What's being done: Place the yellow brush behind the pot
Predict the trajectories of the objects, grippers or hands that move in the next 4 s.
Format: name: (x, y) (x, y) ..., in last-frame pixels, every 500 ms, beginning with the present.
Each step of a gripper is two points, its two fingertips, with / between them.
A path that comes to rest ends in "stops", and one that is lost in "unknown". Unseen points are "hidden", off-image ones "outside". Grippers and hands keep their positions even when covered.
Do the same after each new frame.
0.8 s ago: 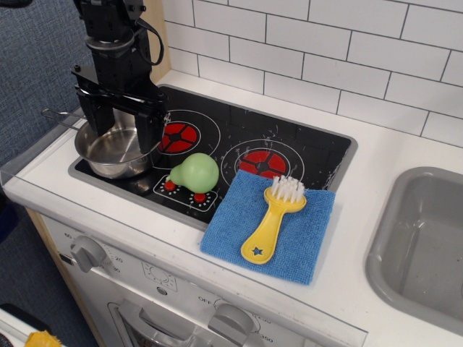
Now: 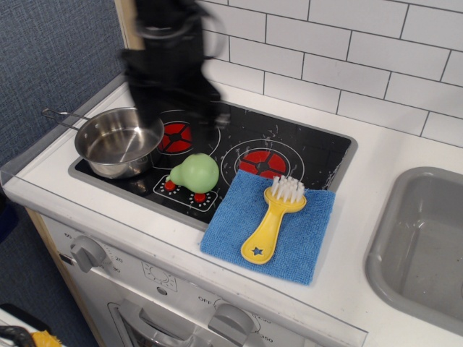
yellow brush with white bristles: (273, 219) (273, 219) (273, 220) (265, 213) (260, 207) (235, 162) (197, 91) (196, 97) (195, 103)
black robot gripper: (147, 124)/(203, 142) (245, 165)/(292, 195) (271, 187)/(319, 223) (253, 185)/(298, 217) (248, 181)/(281, 205) (223, 139)/(251, 157) (185, 69)/(210, 84) (174, 64)/(204, 78) (162, 59)/(199, 71)

